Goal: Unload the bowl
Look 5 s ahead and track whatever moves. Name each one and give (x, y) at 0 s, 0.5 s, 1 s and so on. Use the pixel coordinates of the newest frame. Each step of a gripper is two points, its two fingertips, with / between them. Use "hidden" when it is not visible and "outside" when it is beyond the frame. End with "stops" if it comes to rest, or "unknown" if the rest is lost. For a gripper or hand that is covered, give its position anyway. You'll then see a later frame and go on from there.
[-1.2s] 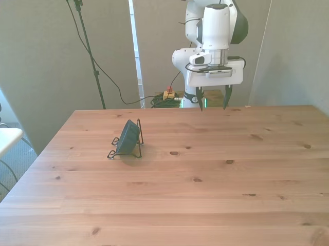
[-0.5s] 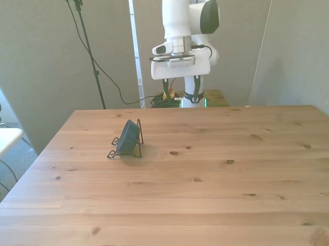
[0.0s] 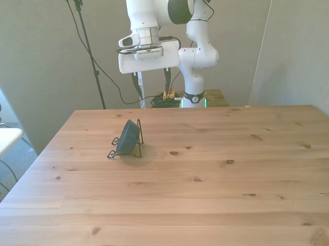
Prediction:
dark blue bowl: (127, 137) (127, 137) (127, 137) (127, 137) (127, 137) (127, 137) (127, 137) (126, 137) (123, 137) (117, 131) (104, 114)
gripper: (142, 98)/(165, 95) (132, 100)/(155, 97) (117, 108)/(139, 103) (116, 118)/(136, 108) (115, 124)/(134, 113) (117, 130)/(135, 118) (121, 129)/(135, 119) (124, 127)/(129, 123) (127, 124)/(127, 124) (123, 122)/(123, 122) (117, 102)/(117, 102)

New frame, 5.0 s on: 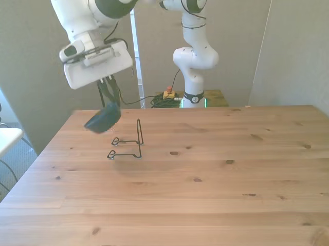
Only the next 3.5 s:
dark blue bowl: (104, 118) (117, 94) (147, 104) (162, 116) (160, 121) (158, 124) stops
gripper: (118, 107)/(118, 107) (133, 78)/(133, 78) (159, 94)/(159, 94) (173, 108)/(173, 108) (171, 115)/(171, 115) (169, 116)/(170, 116) (165, 114)/(174, 112) (163, 102)/(181, 100)

